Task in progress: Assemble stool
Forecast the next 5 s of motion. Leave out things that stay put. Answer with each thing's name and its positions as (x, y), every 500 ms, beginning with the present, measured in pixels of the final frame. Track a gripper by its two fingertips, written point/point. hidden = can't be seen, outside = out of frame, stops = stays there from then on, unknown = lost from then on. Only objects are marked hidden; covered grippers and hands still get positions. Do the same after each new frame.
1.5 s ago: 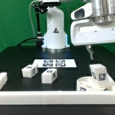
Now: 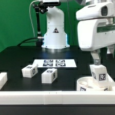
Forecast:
white stool leg: (100, 75) (100, 75) (100, 75) (99, 75) (99, 76) (100, 76) (102, 76) (102, 76) (103, 76) (104, 76) (105, 75)
gripper: (99, 64)/(109, 59) (102, 67)/(102, 63) (103, 69)/(96, 65) (101, 68)/(97, 66) (100, 68)/(97, 66) (98, 68)/(101, 66) (97, 68)/(105, 66) (96, 67)/(107, 66) (97, 67)/(108, 67) (99, 66)/(110, 67) (102, 65)/(111, 67)

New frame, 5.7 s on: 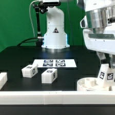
white stool leg: (107, 76) (107, 76) (105, 75) (103, 74) stops
round white stool seat: (93, 87) (93, 87) (91, 85) (90, 84) stops
gripper: (105, 65)/(112, 67) (108, 65)/(110, 68) (111, 65)/(110, 68) (108, 58)/(107, 63) (100, 55)/(102, 58) (93, 57)/(100, 60) (64, 62)/(71, 63) (61, 64)/(76, 65) (55, 68)/(75, 67) (46, 68)/(67, 66) (30, 68)/(49, 67)

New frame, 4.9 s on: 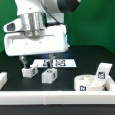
white stool leg: (50, 76) (50, 76) (50, 76) (50, 76) (50, 76) (50, 76) (50, 76) (49, 76) (51, 73) (53, 68) (55, 64)
gripper: (28, 68)/(47, 67) (34, 68)/(52, 66) (36, 70)/(53, 68) (38, 71)/(54, 72) (38, 69)/(54, 70) (37, 75)/(54, 77) (40, 78)/(56, 79) (43, 79)/(53, 80) (44, 80)/(52, 80) (52, 65)/(61, 64) (52, 65)/(61, 65)

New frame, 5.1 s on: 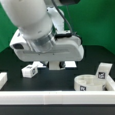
white stool leg: (56, 63) (61, 61) (61, 65) (61, 67) (63, 63) (64, 62) (74, 61) (79, 62) (80, 63) (81, 64) (81, 66)
gripper: (51, 67)/(61, 67) (55, 62)/(65, 62) (55, 64)/(65, 63) (54, 63)/(65, 62) (56, 57)/(67, 56) (58, 55)/(69, 54) (71, 55)/(82, 53) (71, 55)/(82, 54) (74, 57)/(85, 55) (75, 58)/(86, 56) (75, 62)/(86, 60)

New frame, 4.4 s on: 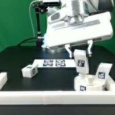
white stool leg: (81, 64) (81, 65) (81, 67) (82, 67) (82, 67) (83, 67) (81, 68) (83, 70) (83, 71) (81, 71) (81, 72)
gripper: (75, 58)/(86, 56) (75, 62)/(86, 60) (75, 62)/(85, 60) (75, 62)/(86, 60) (75, 62)/(86, 60) (76, 62)/(87, 60) (75, 63)/(86, 61) (77, 66)/(87, 64) (76, 66)/(87, 65) (74, 67)/(90, 65) (73, 61)/(94, 57)

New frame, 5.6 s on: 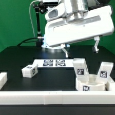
white stool leg: (104, 73) (104, 73) (104, 73) (104, 73) (104, 73) (104, 73) (104, 74) (103, 74) (103, 74) (104, 73) (103, 71)
white stool leg: (81, 72) (81, 72) (81, 72) (81, 72) (81, 72) (81, 72) (81, 71) (81, 70) (82, 70) (84, 70) (87, 70)
gripper: (71, 58)/(93, 54) (71, 59)/(92, 55) (71, 59)/(92, 55) (74, 61)/(91, 57) (76, 61)/(88, 58) (82, 66)/(86, 62) (83, 65)/(85, 63) (83, 65)/(85, 63) (81, 65)/(87, 63) (81, 65)/(91, 63) (83, 65)/(94, 63)

